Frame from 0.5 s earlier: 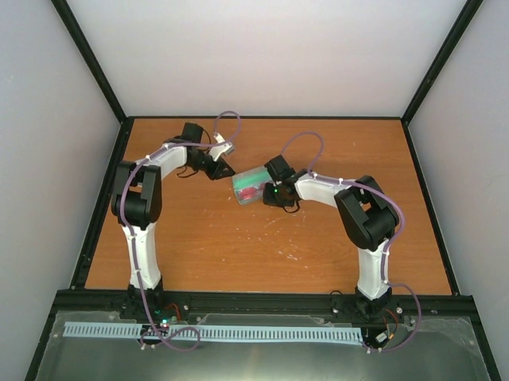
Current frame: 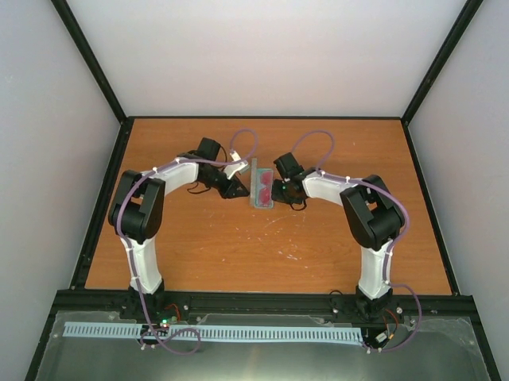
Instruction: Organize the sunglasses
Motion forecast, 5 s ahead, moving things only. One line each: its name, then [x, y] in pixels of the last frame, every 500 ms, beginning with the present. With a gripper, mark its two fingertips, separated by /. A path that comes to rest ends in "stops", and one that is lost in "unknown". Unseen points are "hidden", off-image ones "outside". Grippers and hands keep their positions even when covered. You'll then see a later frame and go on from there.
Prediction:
robot's left gripper: [246, 191]/[248, 194] [243, 189]/[245, 192] [247, 176]/[249, 178] [249, 176]/[251, 179] [255, 176]/[257, 179] [258, 181]/[259, 183] [262, 188]/[264, 190] [263, 188]/[265, 190] [268, 177]/[269, 179] [267, 189]/[269, 192] [250, 164]/[252, 166]
robot's right gripper: [279, 197]/[280, 197] [283, 191]/[285, 192] [276, 190]/[277, 191] [274, 190]/[275, 191] [273, 190]/[275, 190] [273, 189]/[275, 190] [273, 189]/[274, 190] [276, 192]/[278, 192] [290, 178]/[291, 179] [295, 186]/[297, 187] [286, 177]/[288, 177]

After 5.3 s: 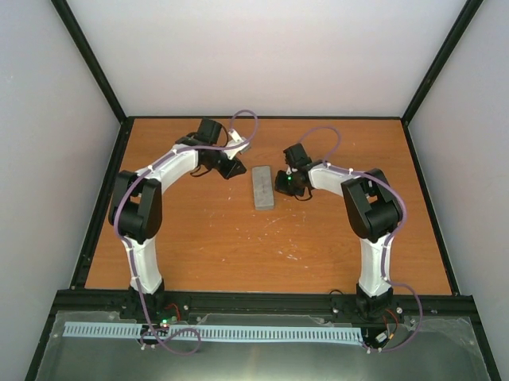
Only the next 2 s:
gray glasses case with green lining: [263, 187] [256, 187] stops
robot's left gripper: [243, 169]/[245, 171] [240, 178]/[242, 180] [231, 166]/[246, 180] [234, 136]/[250, 154] [233, 138]/[250, 154]
robot's right gripper: [278, 190]/[279, 190] [257, 204]/[258, 205] [271, 182]/[276, 183] [328, 174]/[335, 176] [332, 173]/[339, 175]

